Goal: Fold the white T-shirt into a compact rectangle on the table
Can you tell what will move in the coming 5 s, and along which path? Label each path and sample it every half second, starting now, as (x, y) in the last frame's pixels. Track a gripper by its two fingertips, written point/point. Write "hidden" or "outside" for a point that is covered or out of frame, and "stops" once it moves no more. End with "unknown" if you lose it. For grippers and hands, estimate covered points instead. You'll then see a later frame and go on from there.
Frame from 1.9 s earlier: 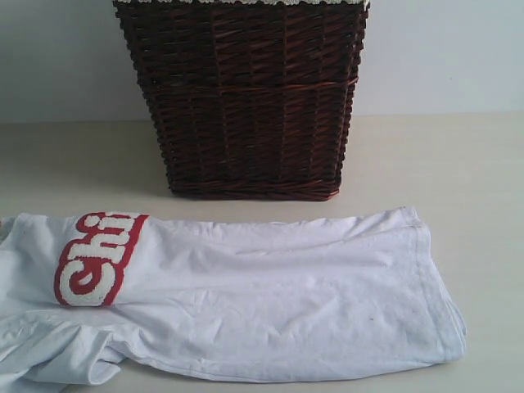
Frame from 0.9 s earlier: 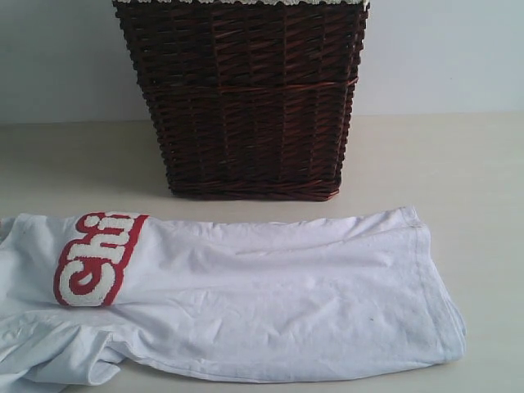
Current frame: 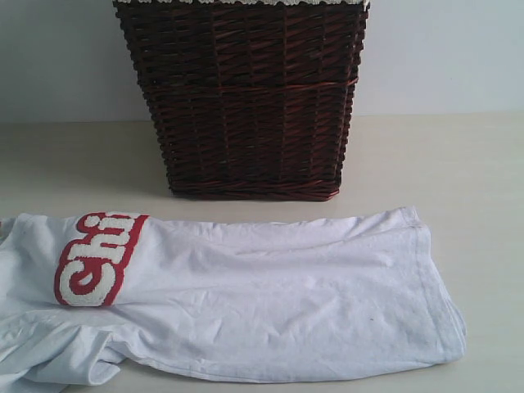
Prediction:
white T-shirt with red lettering: (223, 296) (223, 296) (223, 296) (223, 296) (223, 296) (222, 291) (221, 282) stops
robot's left gripper: outside outside outside (17, 374)/(17, 375) (22, 294)/(28, 319) (77, 255)/(77, 255) (80, 217)/(81, 217) (34, 264)/(34, 264) outside outside outside

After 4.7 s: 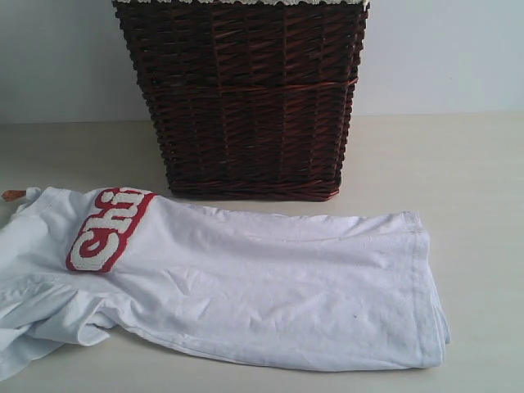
robot's left gripper: outside outside (24, 378)/(24, 379) (40, 302)/(40, 302) (19, 242)/(20, 242) (13, 220)/(14, 220) (30, 227)/(57, 232) (49, 215)/(51, 217) (84, 278)/(82, 306) (108, 204)/(111, 208) (97, 256)/(99, 260)

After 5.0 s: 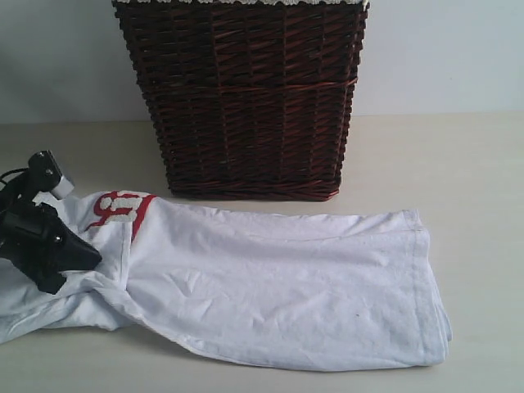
white T-shirt with red lettering: (224, 278) (224, 274) (225, 276) (226, 278) (226, 279) (239, 274) (243, 271) (243, 269) stops
robot's left gripper: (97, 256)/(99, 260) (102, 251)/(105, 254) (92, 191)/(98, 196) (44, 308)/(37, 342) (44, 319)/(40, 340) (76, 255)/(76, 257) (101, 259)/(102, 260) (94, 215)/(107, 237) (73, 298)/(68, 331) (67, 285)/(68, 316) (89, 285)/(93, 310)

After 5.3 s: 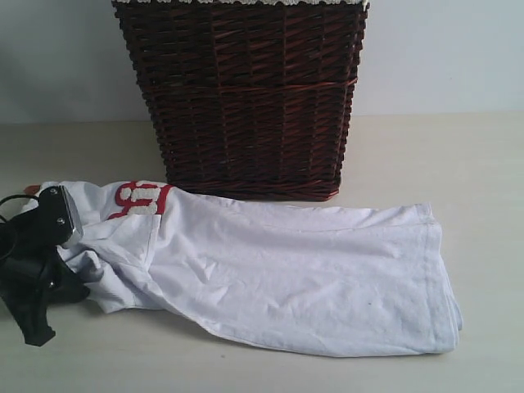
white T-shirt with red lettering: (244, 267) (242, 273) (240, 279) (239, 282) (239, 282) (237, 286) (235, 293) (236, 287) (237, 286) (236, 291) (236, 291)
robot's left gripper: (85, 289)/(86, 291) (90, 269)/(91, 271) (85, 284)/(85, 286) (85, 303)/(88, 335) (60, 296)/(64, 338) (78, 331)/(78, 334) outside (24, 318)/(23, 321) (72, 209)/(74, 220) (67, 260)/(66, 294) (72, 325)/(59, 370)

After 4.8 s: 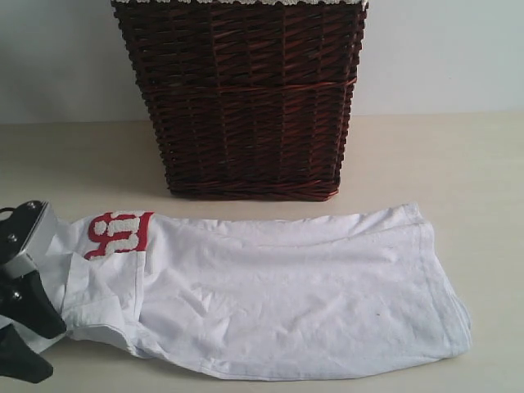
white T-shirt with red lettering: (236, 291) (236, 291) (236, 291) (235, 288) (234, 284) (234, 285) (234, 285) (234, 285) (235, 286) (237, 286) (250, 294)
robot's left gripper: (61, 327)/(47, 371) (87, 272)/(86, 312) (85, 290)/(77, 333) (89, 289)/(88, 295) (97, 277)/(93, 305) (117, 260)/(117, 265) (135, 218)/(145, 254) (134, 184)/(159, 209) (137, 263)/(145, 272) (142, 242)/(143, 243) (145, 273)/(146, 274)

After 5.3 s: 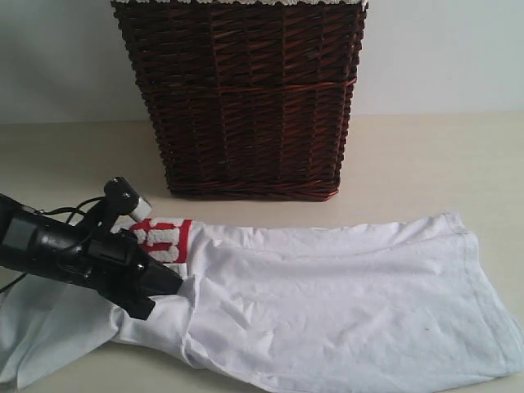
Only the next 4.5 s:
white T-shirt with red lettering: (264, 303) (275, 308) stops
robot's left gripper: (181, 289)/(182, 290) (186, 273)/(200, 294) (130, 201)/(162, 228) (23, 236)/(70, 258) (23, 235)/(69, 258) (18, 233)/(72, 260) (21, 235)/(92, 265) (32, 235)/(102, 263) outside/(74, 260) (41, 227)/(105, 219)

